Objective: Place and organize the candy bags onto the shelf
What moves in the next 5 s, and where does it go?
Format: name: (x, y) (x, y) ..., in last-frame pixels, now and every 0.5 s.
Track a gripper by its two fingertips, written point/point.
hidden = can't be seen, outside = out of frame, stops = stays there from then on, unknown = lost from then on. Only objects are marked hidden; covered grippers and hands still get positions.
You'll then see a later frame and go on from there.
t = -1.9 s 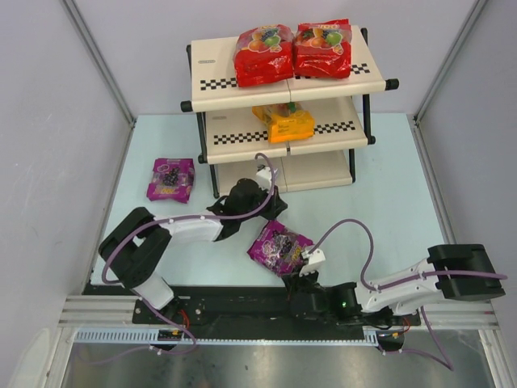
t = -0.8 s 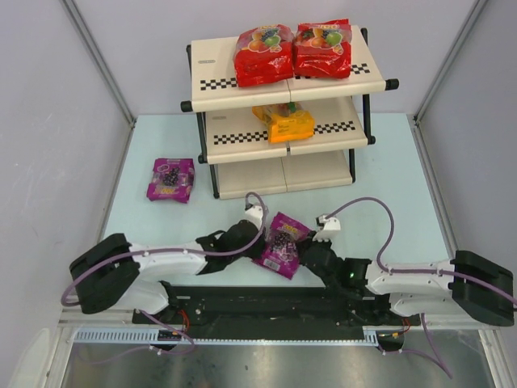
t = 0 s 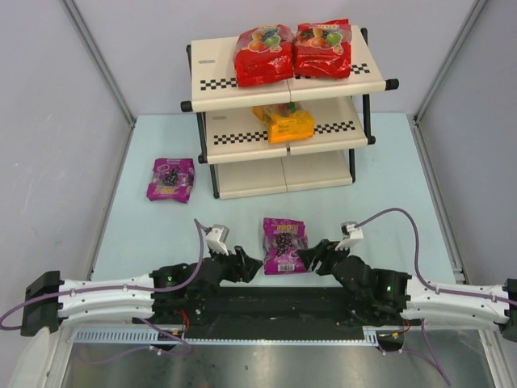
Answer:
purple candy bag: (285, 246) (299, 240) (314, 234) (316, 235) (292, 245) (285, 250) (278, 251) (274, 253) (274, 253) (259, 249) (242, 244)
robot's left gripper: (243, 258)/(261, 262) (245, 257)/(263, 261) (241, 254)/(259, 258) (236, 255)/(253, 257) (230, 255)/(246, 256) (228, 256)/(245, 256) (227, 249)/(244, 250) (209, 230)/(227, 229) (207, 225)/(227, 225) (201, 221)/(220, 222) (207, 227)/(230, 228)
robot's right gripper: (299, 250)/(312, 250) (298, 262)/(301, 262) (315, 233)/(315, 233) (317, 244)/(317, 244) (273, 268)/(283, 256) (262, 250)/(278, 239) (300, 253)/(300, 253) (289, 240)/(289, 240) (304, 256)/(304, 256) (241, 241)/(241, 241) (243, 264)/(259, 258)

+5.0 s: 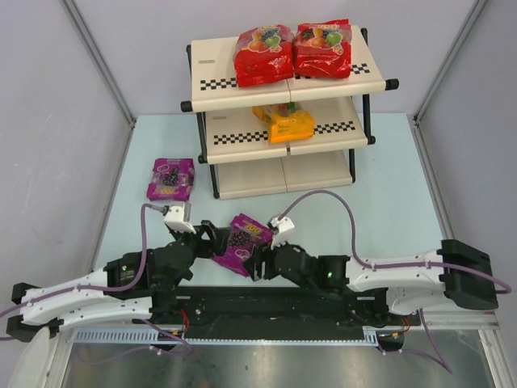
purple candy bag: (242, 244) (243, 243) (245, 243) (273, 244) (284, 246) (284, 247) (284, 247) (288, 242) (308, 197) (310, 171) (305, 164)
robot's left gripper: (207, 226)/(230, 228) (206, 226)/(227, 228) (205, 226)/(227, 227) (228, 236)/(252, 240) (245, 244)/(267, 249) (247, 247)/(269, 252) (253, 252)/(268, 255) (273, 248)/(273, 248) (295, 200)/(295, 200) (297, 175)/(297, 175) (294, 166)/(294, 166)
robot's right gripper: (243, 262)/(259, 255) (243, 257)/(259, 258) (252, 256)/(252, 256) (281, 250)/(281, 250) (293, 257)/(306, 255) (291, 266)/(304, 266) (292, 262)/(297, 263) (300, 252)/(300, 252) (324, 202)/(324, 202) (322, 177)/(322, 177) (316, 163)/(317, 164)

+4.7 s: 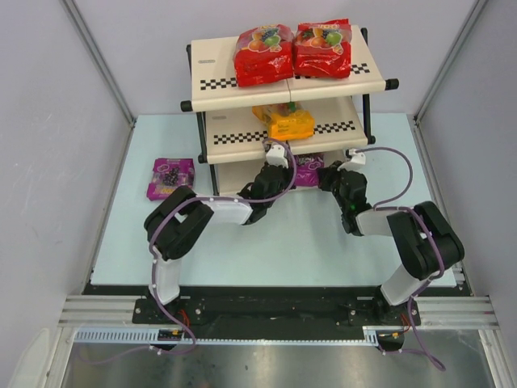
purple candy bag: (171, 179) (171, 179) (171, 179) (171, 179) (171, 179) (171, 179) (172, 179) (191, 201) (215, 227) (227, 229) (259, 231)
robot's left gripper: (295, 168)/(295, 168) (280, 169)/(301, 171) (255, 201)/(278, 203) (175, 212)/(193, 195) (163, 224)/(176, 203) (167, 209)/(177, 188) (178, 198)/(180, 194) (185, 212)/(185, 212) (218, 231)/(218, 231) (243, 237)/(243, 237) (275, 233)/(275, 233)
robot's right gripper: (319, 168)/(319, 168) (314, 160)/(323, 161) (312, 189)/(323, 190) (313, 207)/(324, 207) (316, 209)/(328, 210) (319, 211)/(332, 212) (324, 211)/(336, 212) (329, 212)/(341, 213) (332, 218)/(344, 219) (338, 218)/(351, 220) (342, 218)/(355, 220)

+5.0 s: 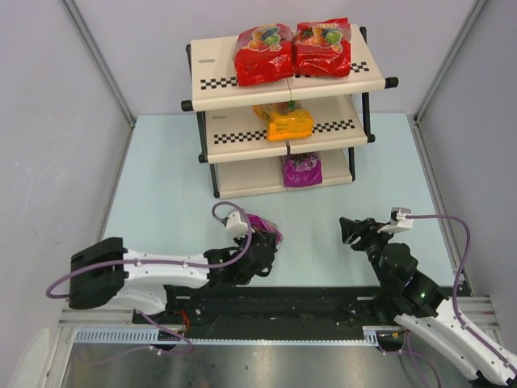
purple candy bag: (260, 231) (260, 234) (255, 247) (255, 247) (255, 247) (255, 247) (256, 246) (256, 245) (255, 247) (261, 287) (266, 276)
robot's left gripper: (275, 233)/(275, 233) (295, 264)/(301, 263) (259, 263)/(278, 255) (215, 254)/(233, 248) (224, 253)/(240, 249) (229, 256)/(241, 254) (227, 254)/(237, 252) (226, 253)/(236, 252) (222, 250)/(233, 247) (216, 241)/(227, 238) (215, 242)/(226, 239)
robot's right gripper: (342, 218)/(355, 220) (344, 220)/(357, 222) (333, 225)/(348, 227) (285, 246)/(303, 244) (263, 250)/(280, 247) (257, 264)/(273, 260) (256, 289)/(267, 273) (255, 280)/(263, 264) (260, 266)/(260, 266) (273, 295)/(273, 295) (277, 269)/(277, 269)

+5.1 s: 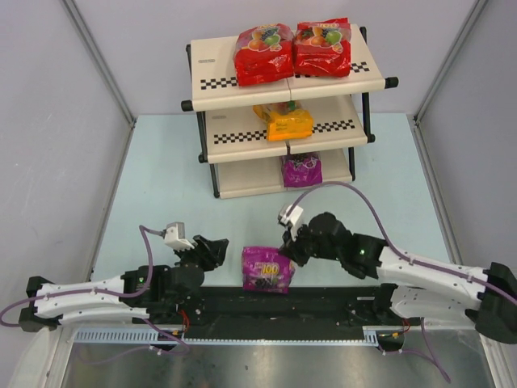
purple candy bag: (267, 269) (268, 250) (268, 248) (268, 247) (268, 247) (267, 235) (263, 198) (261, 175) (260, 167) stops
robot's left gripper: (215, 242)/(226, 239) (215, 243)/(233, 240) (230, 248)/(250, 249) (240, 253)/(255, 255) (245, 258)/(255, 260) (251, 246)/(251, 246) (244, 202)/(244, 202) (245, 178)/(245, 178) (245, 171)/(245, 171) (232, 173)/(252, 171) (215, 199)/(238, 196)
robot's right gripper: (278, 251)/(278, 251) (279, 215)/(292, 206) (280, 254)/(298, 251) (280, 253)/(299, 253) (277, 255)/(288, 256) (283, 238)/(283, 238) (278, 199)/(278, 199) (272, 174)/(272, 174) (272, 165)/(272, 165) (263, 170)/(278, 166) (268, 216)/(294, 207)

